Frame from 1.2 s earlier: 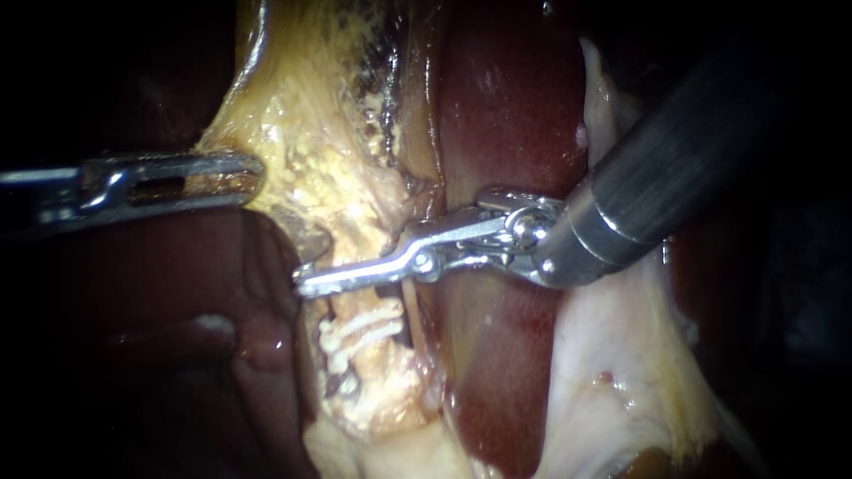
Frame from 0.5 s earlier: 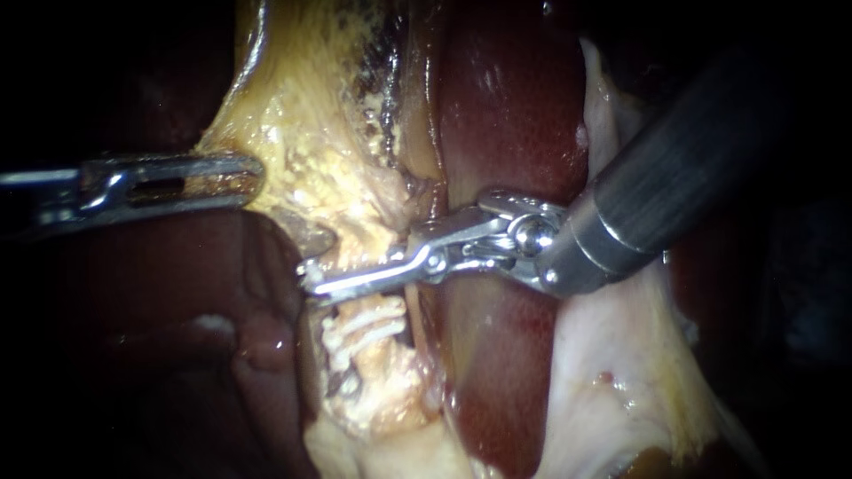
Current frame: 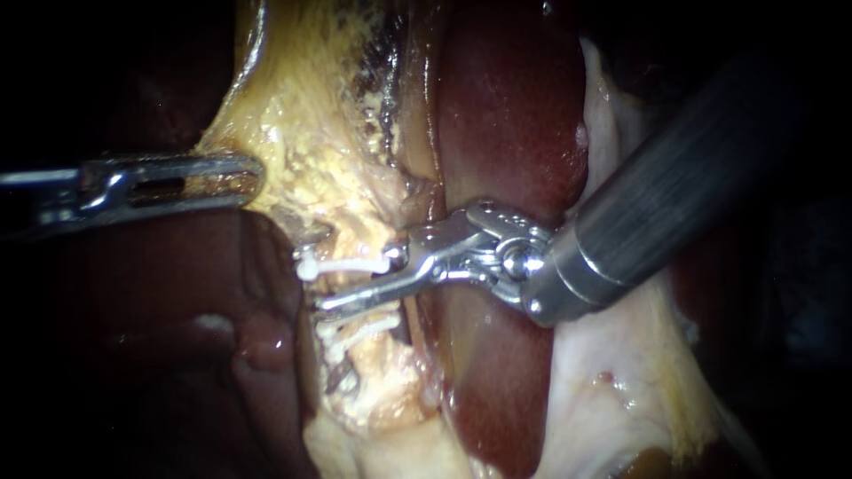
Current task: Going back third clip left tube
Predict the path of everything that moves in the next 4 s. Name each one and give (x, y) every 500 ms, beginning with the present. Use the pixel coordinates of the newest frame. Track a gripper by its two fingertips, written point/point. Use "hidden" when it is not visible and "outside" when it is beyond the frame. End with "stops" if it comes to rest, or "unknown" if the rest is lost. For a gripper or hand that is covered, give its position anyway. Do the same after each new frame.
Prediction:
white surgical clip: (343, 267) (349, 270) (352, 273) (367, 290) (360, 289) (353, 288) (354, 287) (363, 286) (381, 286)
yellow gallbladder tissue: (325, 125) (325, 126) (325, 128) (326, 130) (325, 130) (325, 130) (326, 130) (334, 130) (357, 128)
left gripper: (261, 169)/(256, 193) (261, 170)/(255, 194) (259, 172)/(253, 197) (258, 172)/(252, 198) (259, 172)/(252, 198) (259, 172)/(253, 198) (264, 172)/(257, 198) (279, 175)/(272, 199) (322, 171)/(317, 194)
right gripper: (315, 251)/(317, 307) (325, 252)/(325, 315) (338, 251)/(339, 310) (370, 249)/(377, 312) (438, 222)/(449, 297) (506, 196)/(522, 282) (509, 199)/(527, 293) (496, 207)/(514, 302) (496, 210)/(513, 304)

